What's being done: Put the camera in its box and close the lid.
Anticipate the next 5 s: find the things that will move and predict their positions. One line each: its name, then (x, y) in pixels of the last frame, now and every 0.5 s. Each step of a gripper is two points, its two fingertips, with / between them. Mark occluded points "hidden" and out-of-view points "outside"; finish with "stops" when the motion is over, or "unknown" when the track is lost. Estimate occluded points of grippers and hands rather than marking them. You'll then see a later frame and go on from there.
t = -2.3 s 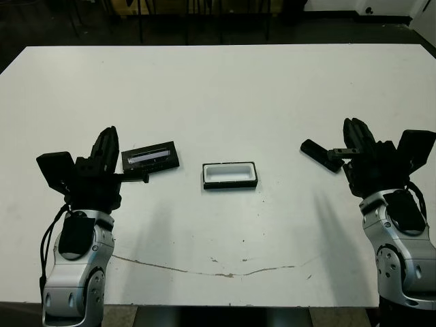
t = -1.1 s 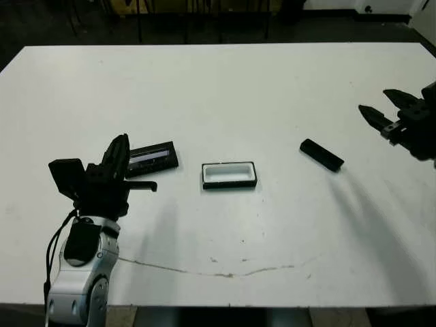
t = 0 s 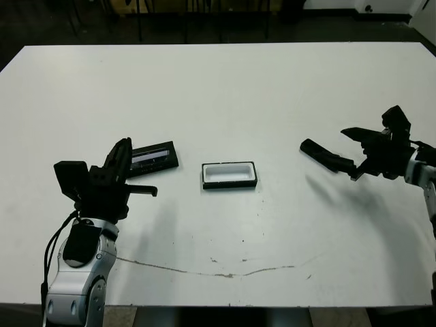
small black camera: (322, 155) (322, 155) (322, 155) (320, 157) (321, 153) (297, 120) (250, 124) (236, 146) (236, 158) (234, 163) (233, 168)
left gripper: (125, 139)/(129, 138) (125, 140)/(130, 138) (125, 140)/(130, 138) (126, 141)/(131, 139) (126, 141)/(131, 140) (128, 142)/(133, 141) (130, 141)/(135, 140) (131, 142)/(137, 140) (132, 142)/(138, 141) (134, 143)/(140, 142) (135, 146)/(140, 144)
right gripper: (319, 155)/(341, 131) (305, 167)/(330, 145) (302, 164)/(330, 144) (303, 163)/(319, 149) (306, 156)/(317, 146) (283, 125)/(292, 110) (240, 134)/(244, 115) (229, 157)/(229, 137) (230, 170)/(229, 149) (229, 174)/(228, 155) (228, 178)/(226, 160)

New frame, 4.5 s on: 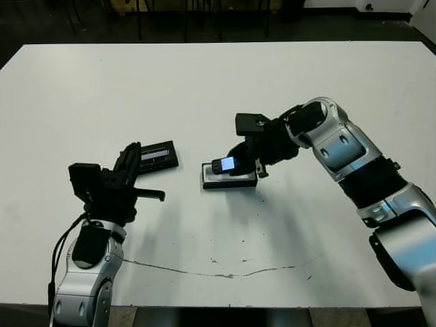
small black camera: (234, 163) (233, 168) (233, 169) (231, 170) stops
right gripper: (229, 174)/(228, 155) (228, 178)/(226, 160) (227, 178)/(226, 161) (225, 179)/(224, 162) (222, 180)/(222, 163) (221, 181)/(220, 163) (229, 179)/(227, 150) (238, 158)/(241, 115) (239, 149)/(251, 111) (237, 147)/(254, 120) (238, 149)/(243, 140)

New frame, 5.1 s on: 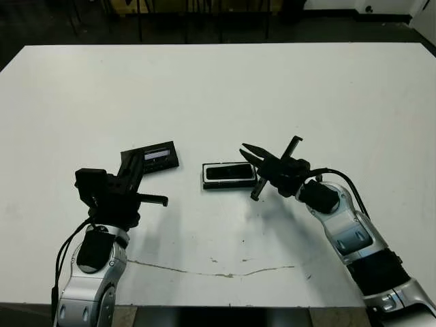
left gripper: (137, 151)/(142, 150) (138, 151)/(143, 149) (131, 147)/(137, 145) (106, 120)/(112, 120) (122, 100)/(133, 112) (146, 102)/(159, 127) (157, 121)/(167, 155) (151, 134)/(161, 167) (147, 142)/(157, 176) (135, 148)/(146, 175) (128, 152)/(139, 172)
right gripper: (239, 149)/(242, 143) (234, 167)/(237, 160) (259, 156)/(263, 149) (300, 121)/(305, 115) (315, 112)/(321, 107) (322, 113)/(328, 109) (324, 116)/(330, 112) (324, 122)/(330, 118) (324, 124)/(330, 120) stops

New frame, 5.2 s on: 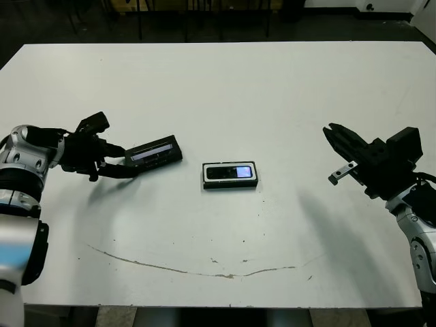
black box lid: (153, 155) (178, 138) (198, 127) (206, 143) (213, 160) (220, 170) (227, 171) (234, 172) (232, 172) stops
left gripper: (128, 153)/(138, 172) (151, 139)/(161, 159) (171, 129)/(181, 151) (179, 143)/(187, 164) (187, 157)/(194, 177) (195, 165)/(200, 186) (201, 164)/(207, 186) (208, 163)/(214, 187) (211, 162)/(213, 191) (215, 161)/(213, 195) (197, 153)/(197, 190)
right gripper: (323, 127)/(329, 123) (321, 129)/(327, 125) (319, 131)/(325, 127) (317, 133)/(323, 129) (316, 136)/(322, 132) (315, 138)/(322, 133) (315, 139)/(322, 135) (315, 140)/(322, 136) (314, 142)/(320, 138) (313, 143)/(319, 139) (312, 145)/(318, 141)

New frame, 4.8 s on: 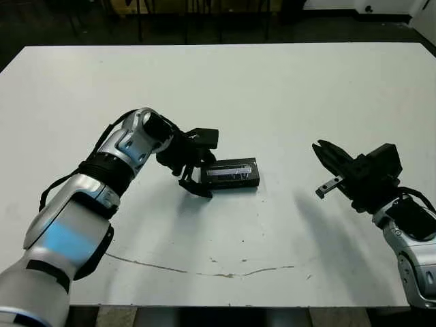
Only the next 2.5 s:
left gripper: (217, 161)/(213, 197) (169, 142)/(173, 180) (170, 120)/(185, 150) (233, 137)/(245, 148) (239, 159)/(244, 164) (190, 130)/(195, 132)

